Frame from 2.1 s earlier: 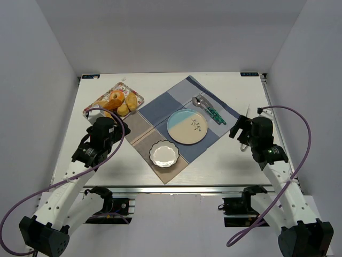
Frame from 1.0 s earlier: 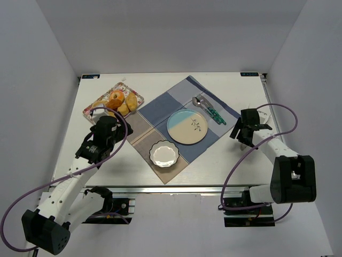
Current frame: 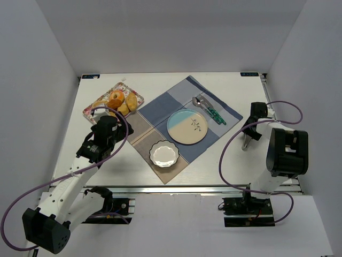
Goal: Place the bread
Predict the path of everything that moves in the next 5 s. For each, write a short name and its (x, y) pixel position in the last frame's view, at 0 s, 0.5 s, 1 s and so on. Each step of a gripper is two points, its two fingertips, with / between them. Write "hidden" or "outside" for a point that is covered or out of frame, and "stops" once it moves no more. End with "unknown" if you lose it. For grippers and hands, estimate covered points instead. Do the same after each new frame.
metal tongs: (251, 129) (246, 119) (199, 119) (158, 110) (144, 107) (140, 109) (151, 113) (187, 126) (196, 131) (194, 126) (166, 118)
long golden bread: (131, 102) (131, 102) (131, 102) (131, 102) (131, 102) (131, 102) (142, 105) (179, 113) (189, 120) stops
robot's left gripper: (113, 133)/(129, 125) (117, 134)/(133, 126) (121, 133)/(136, 126) (114, 140)/(129, 131) (109, 144)/(124, 134) (109, 144)/(124, 134) (109, 144)/(124, 134) (113, 143)/(127, 133) (116, 142)/(131, 132) (116, 142)/(131, 133) (113, 144)/(128, 134)
robot's right gripper: (246, 133)/(253, 137) (244, 123)/(249, 126) (203, 125)/(208, 124) (155, 113)/(162, 111) (143, 113)/(151, 111) (140, 117)/(147, 115) (145, 114)/(150, 113) (184, 126)/(189, 126) (195, 139)/(205, 138) (195, 134)/(205, 133) (158, 124)/(166, 119)

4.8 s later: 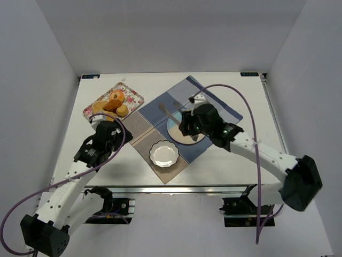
metal tongs: (180, 119) (148, 116) (136, 116) (140, 117) (158, 123) (190, 134) (191, 137) (189, 136) (175, 126) (143, 112) (141, 112)
small round bun: (122, 110) (122, 110) (122, 110) (125, 111) (145, 113) (181, 118) (182, 120) (178, 125) hidden (177, 125) (177, 125)
brown-crusted bread slice: (112, 105) (112, 105) (112, 105) (116, 106) (121, 106) (125, 105) (125, 105) (125, 105) (125, 105) (125, 105) (126, 101)
robot's right gripper: (179, 127)/(188, 124) (138, 123)/(145, 117) (138, 122)/(145, 117) (136, 123)/(140, 119) (158, 121)/(163, 118) (194, 143)/(199, 142) (191, 146)/(198, 143) (188, 145)/(198, 141) (179, 137)/(187, 133) (144, 119)/(151, 112) (141, 119)/(147, 112)

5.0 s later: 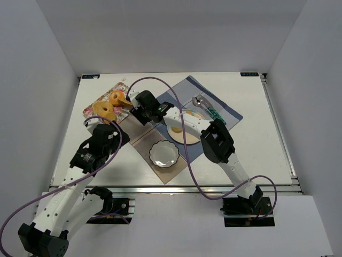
metal tongs: (141, 112) (144, 111) (164, 110) (191, 143) (197, 151) (200, 151) (205, 149) (216, 133) (248, 114) (252, 123) (250, 122)
brown-crusted bread slice: (126, 101) (130, 99) (152, 93) (176, 122) (182, 132) (186, 134) stops
robot's left gripper: (112, 145)/(126, 135) (112, 145)/(126, 135) (112, 145)/(127, 135) (116, 143)/(131, 133) (117, 142)/(132, 133) (118, 143)/(132, 133) (119, 141)/(133, 132) (119, 142)/(133, 133) (120, 141)/(135, 132) (128, 129)/(143, 122) (125, 128)/(141, 119)
robot's right gripper: (141, 119)/(147, 112) (144, 115)/(146, 112) (166, 115)/(170, 113) (198, 154)/(201, 153) (199, 159)/(203, 158) (201, 159)/(209, 157) (204, 156)/(213, 154) (214, 141)/(222, 141) (242, 119)/(248, 122) (244, 125)/(258, 131) (245, 114)/(261, 121)

